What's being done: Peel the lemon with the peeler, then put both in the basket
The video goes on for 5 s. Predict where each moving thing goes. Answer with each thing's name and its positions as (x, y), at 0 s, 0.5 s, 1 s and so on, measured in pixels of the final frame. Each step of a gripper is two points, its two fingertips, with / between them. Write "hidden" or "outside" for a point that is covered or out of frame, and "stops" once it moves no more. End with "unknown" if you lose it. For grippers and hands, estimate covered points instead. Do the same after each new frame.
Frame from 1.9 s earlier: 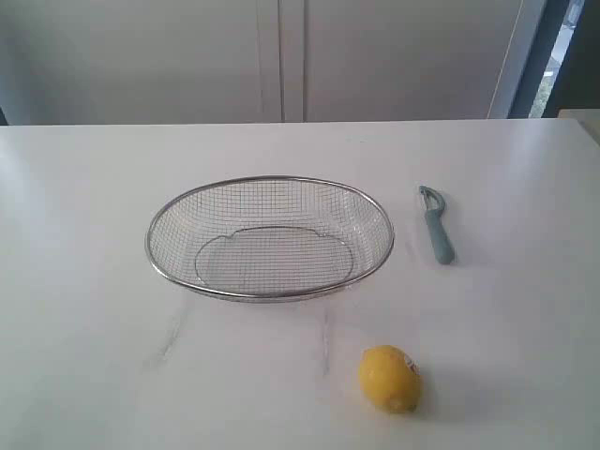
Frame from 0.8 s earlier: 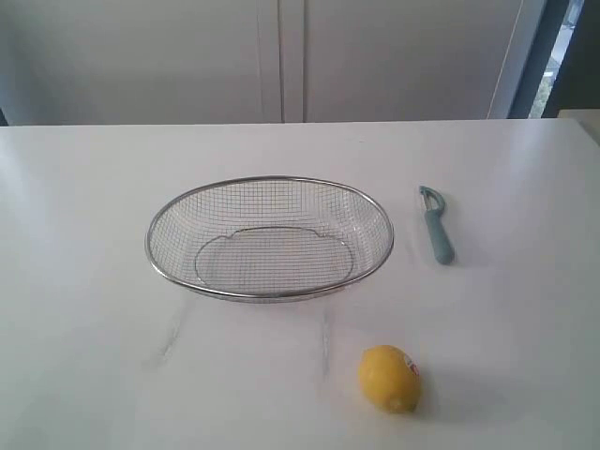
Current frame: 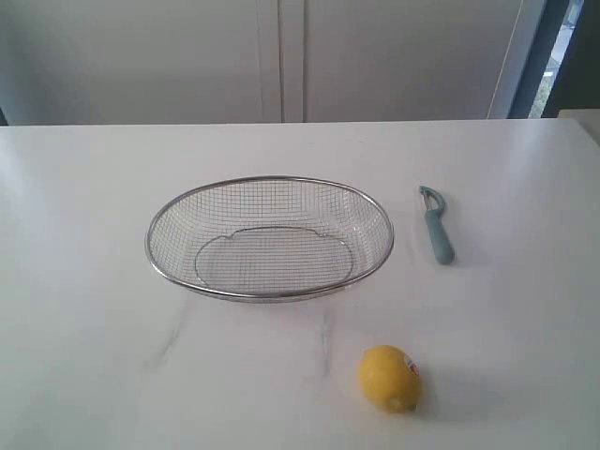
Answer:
robot's right gripper: outside outside outside outside outside outside outside (598, 37)/outside (524, 75)/(524, 75) (468, 159)/(468, 159) (450, 194)/(450, 194)

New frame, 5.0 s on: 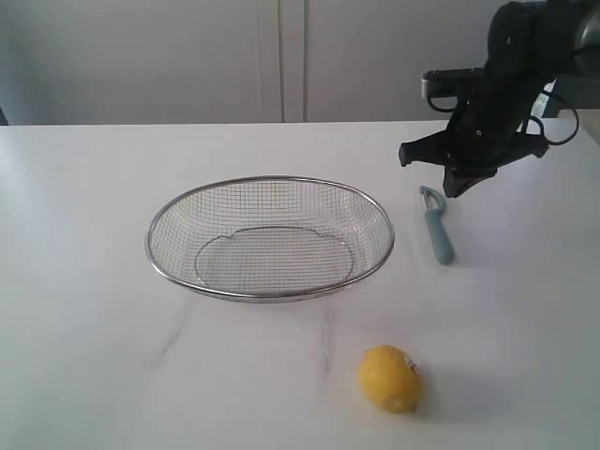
teal peeler: (437, 225) (437, 225) (437, 225) (437, 225) (437, 225) (437, 225) (437, 225) (437, 225) (440, 220) (449, 207) (458, 195)
robot's right gripper: (450, 194)/(450, 194) (432, 220)/(462, 220) (426, 233)/(460, 234) (424, 235)/(457, 237) (423, 234)/(455, 236) (420, 237)/(453, 240) (420, 238)/(453, 241) (421, 239)/(453, 241) (420, 239)/(453, 241) (422, 245)/(450, 247) (439, 246)/(460, 246)

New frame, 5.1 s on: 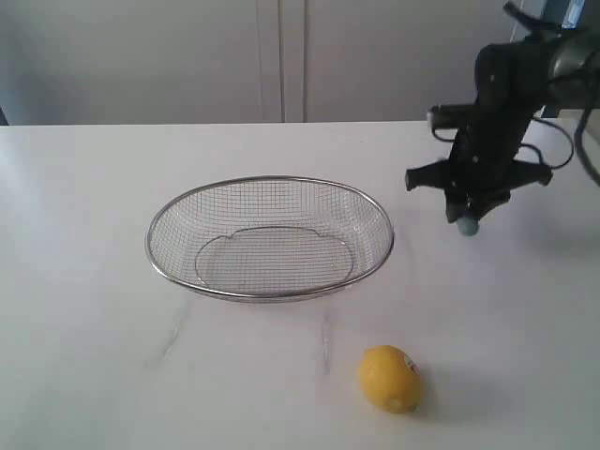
teal peeler: (459, 192) (523, 99) (576, 130) (597, 174) (595, 212) (594, 234) (594, 234) (594, 234) (594, 234) (593, 237) (594, 242)
robot's left gripper: outside outside outside outside outside outside outside outside outside (119, 323)/(121, 326) (260, 329)/(260, 333)
robot's right gripper: (450, 220)/(472, 219) (511, 133)/(539, 129) (577, 179)/outside outside (596, 301)/outside (594, 297)/outside (594, 296)/outside (593, 295)/outside (593, 297)/outside (593, 299)/outside (594, 307)/outside

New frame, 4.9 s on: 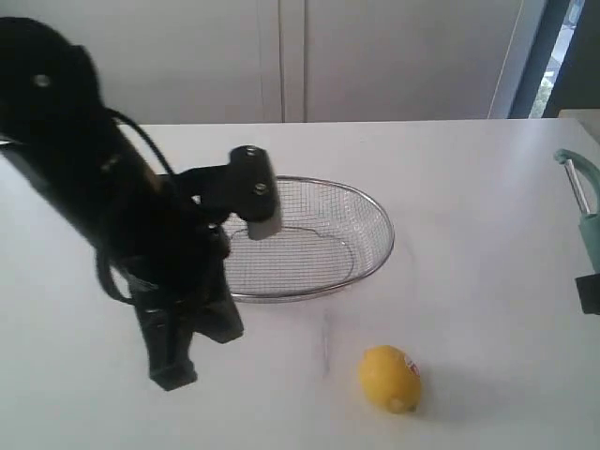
yellow lemon: (390, 379) (390, 379) (390, 379) (390, 379) (390, 379) (390, 379) (390, 379) (392, 379) (397, 348) (314, 223) (180, 170)
teal peeler: (593, 241) (597, 248) (598, 253) (598, 253) (598, 253) (598, 253) (598, 253) (598, 253) (598, 248) (598, 239) (598, 232)
robot's left gripper: (231, 333)/(232, 338) (368, 360)/(362, 372) (424, 336)/(381, 409) (427, 346)/(381, 423) (428, 343)/(380, 416) (426, 349)/(378, 421) (425, 355)/(379, 423) (418, 360)/(384, 419) (408, 326)/(389, 396) (327, 203)/(326, 275) (207, 84)/(204, 151)
robot's right gripper: (594, 304)/outside outside outside outside outside outside outside outside outside outside outside

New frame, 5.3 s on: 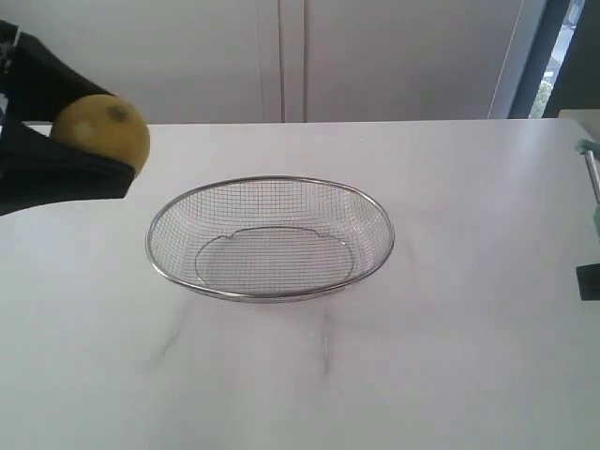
yellow lemon: (100, 138) (73, 136) (77, 126) (95, 115) (118, 115) (137, 128) (148, 160) (147, 167) stops
teal peeler: (598, 228) (562, 199) (472, 200) (378, 209) (298, 207) (239, 215) (214, 236) (213, 211) (231, 175) (285, 114) (263, 192)
robot's left gripper: (124, 122)/(129, 184) (84, 118)/(111, 165) (88, 118)/(115, 170) (126, 94)/(144, 144) (145, 98)/(165, 152) (152, 103)/(182, 159) (155, 129)/(189, 192) (154, 134)/(187, 200) stops
robot's right gripper: outside (570, 230)/outside (446, 232)/(470, 229) (382, 262)/(403, 256) (290, 260)/(312, 255) (228, 256)/(254, 254) (206, 280)/(233, 277) (202, 260)/(230, 256) (217, 242)/(245, 235) (272, 162)/(304, 158) (239, 269)/(267, 262)

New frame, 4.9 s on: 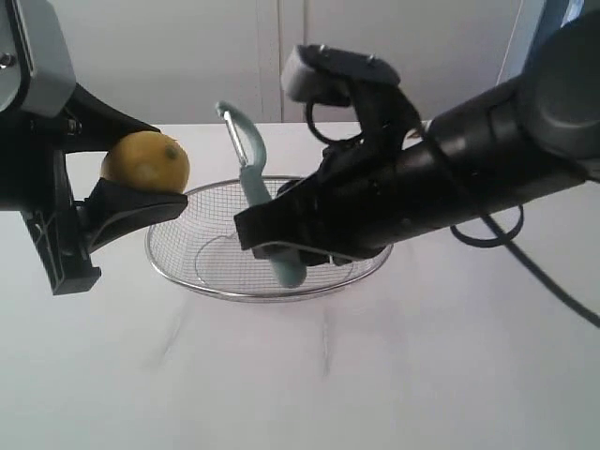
yellow lemon: (145, 170) (145, 170) (144, 170) (144, 170) (144, 169) (141, 166) (133, 164) stops
teal peeler: (262, 195) (270, 180) (278, 165) (288, 150) (272, 178) (238, 216) (236, 168) (278, 44) (256, 129) (223, 180) (238, 82)
robot's left gripper: (153, 137)/(184, 203) (153, 137)/(184, 203) (152, 136)/(183, 203) (152, 136)/(184, 203) (152, 136)/(184, 203) (142, 134)/(178, 195) (136, 135)/(174, 194) stops
robot's right gripper: (250, 249)/(278, 244) (200, 281)/(229, 273) (266, 197)/(298, 188) (302, 160)/(335, 153) (272, 206)/(303, 198) (230, 238)/(259, 232) (226, 203)/(256, 198) (264, 58)/(300, 60) (258, 153)/(291, 148) (216, 213)/(247, 208) (230, 114)/(265, 114)

